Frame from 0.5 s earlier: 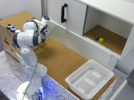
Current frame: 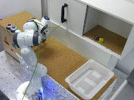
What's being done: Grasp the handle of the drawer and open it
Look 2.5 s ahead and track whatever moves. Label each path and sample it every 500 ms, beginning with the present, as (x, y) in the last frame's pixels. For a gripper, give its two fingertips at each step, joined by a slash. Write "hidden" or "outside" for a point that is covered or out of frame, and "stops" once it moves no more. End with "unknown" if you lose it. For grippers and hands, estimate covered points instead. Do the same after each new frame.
wooden drawer with black handle: (31, 37) (32, 38) (36, 41) (39, 44) (40, 45) (40, 45)
gripper: (41, 38)/(40, 37) (43, 39)/(42, 38) (47, 41)/(46, 40) (51, 44)/(50, 43) (53, 47)/(52, 45) (55, 47)/(50, 43)

